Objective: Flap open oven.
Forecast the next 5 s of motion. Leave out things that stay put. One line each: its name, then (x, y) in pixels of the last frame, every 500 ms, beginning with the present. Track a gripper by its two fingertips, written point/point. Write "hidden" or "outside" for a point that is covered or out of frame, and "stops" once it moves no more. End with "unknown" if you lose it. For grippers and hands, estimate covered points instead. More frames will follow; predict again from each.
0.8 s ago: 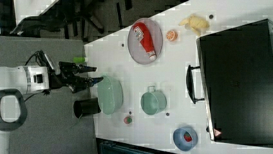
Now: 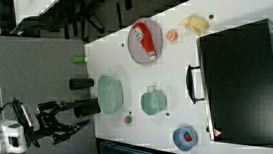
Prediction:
toaster oven door with black handle: (201, 85) (201, 85) (201, 85) (201, 85) (201, 85) (201, 85) (201, 85) (201, 85) (198, 84) (194, 83) (192, 82)
black robot gripper: (80, 104)/(90, 121) (98, 104)/(105, 115) (116, 103)/(121, 109) (143, 99)/(147, 102) (176, 91)/(180, 94) (192, 89)/(197, 90) (198, 89)/(203, 88) (199, 88)/(203, 87) (191, 87)/(195, 86) (183, 85)/(186, 85) (175, 84)/(178, 84)

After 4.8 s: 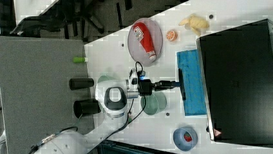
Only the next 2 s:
black robot gripper: (177, 85)/(181, 85) (171, 83)/(174, 83) (164, 82)/(167, 81) (141, 82)/(143, 84) (122, 83)/(124, 87)

